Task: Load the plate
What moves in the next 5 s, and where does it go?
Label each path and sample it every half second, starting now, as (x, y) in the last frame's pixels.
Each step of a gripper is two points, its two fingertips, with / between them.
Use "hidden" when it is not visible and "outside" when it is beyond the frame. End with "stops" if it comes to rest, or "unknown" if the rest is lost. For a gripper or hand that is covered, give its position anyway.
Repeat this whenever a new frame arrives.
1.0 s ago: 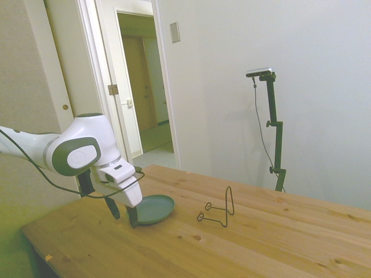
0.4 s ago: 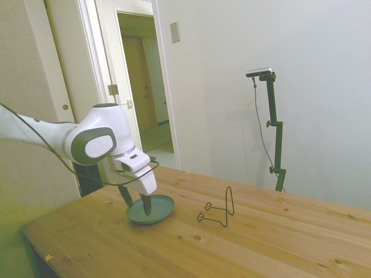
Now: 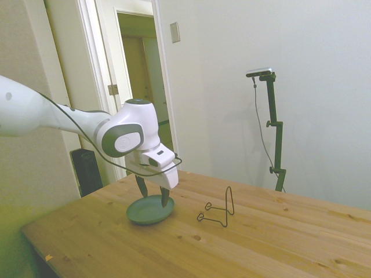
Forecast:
blue-green plate: (151, 210) (151, 210) (151, 210) (151, 210) (151, 210) (150, 210) (147, 207) (142, 197) (153, 185) (184, 178) (214, 171)
gripper: (164, 204)/(147, 195) (174, 209)/(156, 200) (180, 212)/(162, 202) (178, 217)/(161, 206) (174, 218)/(163, 210) (170, 215)/(166, 212) (166, 211)/(166, 211) (157, 194)/(157, 194) (165, 176)/(165, 176) (193, 166)/(193, 166) (219, 155)/(219, 155)

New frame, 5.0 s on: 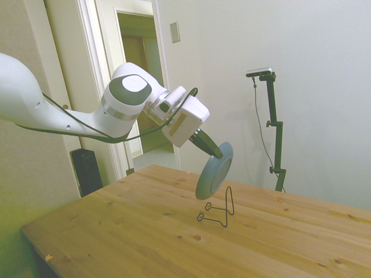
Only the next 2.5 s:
blue-green plate: (214, 171) (218, 168) (218, 171) (220, 182) (217, 188) (217, 193)
gripper: (219, 155)/(219, 155) (223, 150)/(223, 150) (220, 153)/(220, 153) (221, 164)/(221, 164) (219, 171)/(219, 171) (219, 175)/(219, 175)

